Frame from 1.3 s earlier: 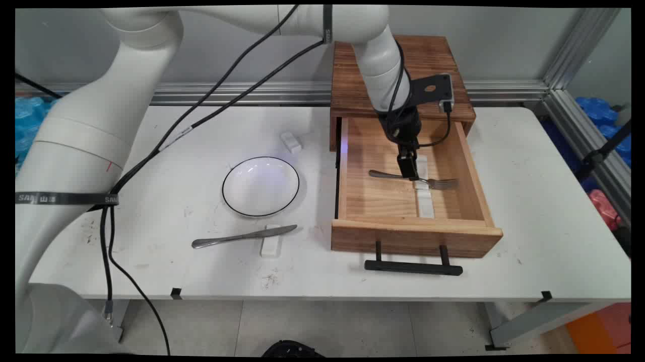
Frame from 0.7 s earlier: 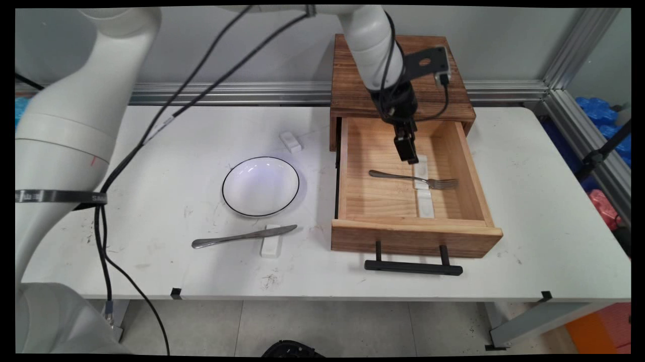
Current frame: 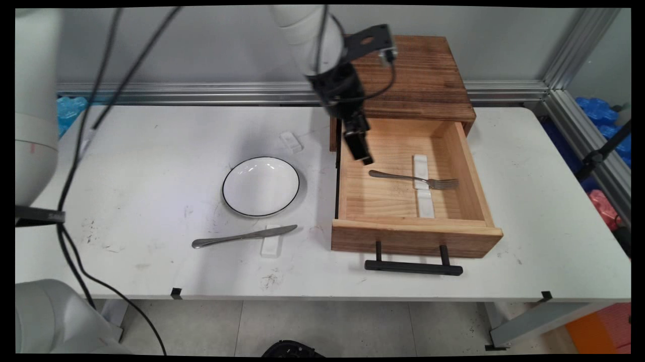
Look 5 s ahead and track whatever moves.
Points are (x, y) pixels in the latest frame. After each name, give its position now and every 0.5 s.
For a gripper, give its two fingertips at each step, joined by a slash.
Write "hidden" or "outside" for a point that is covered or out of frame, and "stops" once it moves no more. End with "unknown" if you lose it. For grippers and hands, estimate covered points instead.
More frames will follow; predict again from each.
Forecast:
black robot gripper: (369, 162)/(366, 130) (304, 180)/(306, 145) (245, 199)/(251, 162) (211, 219)/(218, 181) (208, 238)/(213, 199) (218, 250)/(220, 212) (222, 252)/(224, 213) (226, 253)/(228, 215) (231, 256)/(233, 218) (234, 244)/(235, 234) (229, 236)/(230, 229)

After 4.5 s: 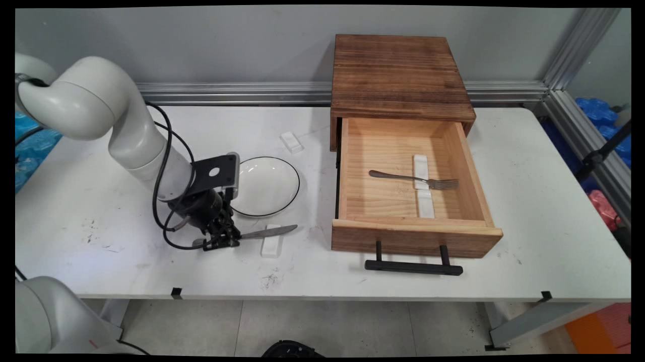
silver table knife: (245, 236) (240, 231) (231, 216) (241, 193) (279, 167) (346, 156) (380, 168) (414, 180) (418, 190) (413, 200) (408, 210)
black robot gripper: (234, 243)/(235, 235) (229, 236)/(230, 229) (220, 221)/(221, 214) (229, 199)/(230, 192) (265, 175)/(265, 168) (330, 165)/(330, 157) (364, 175)/(364, 168) (398, 186)/(397, 179) (405, 195)/(405, 188) (406, 204)/(405, 197) (406, 212)/(406, 206)

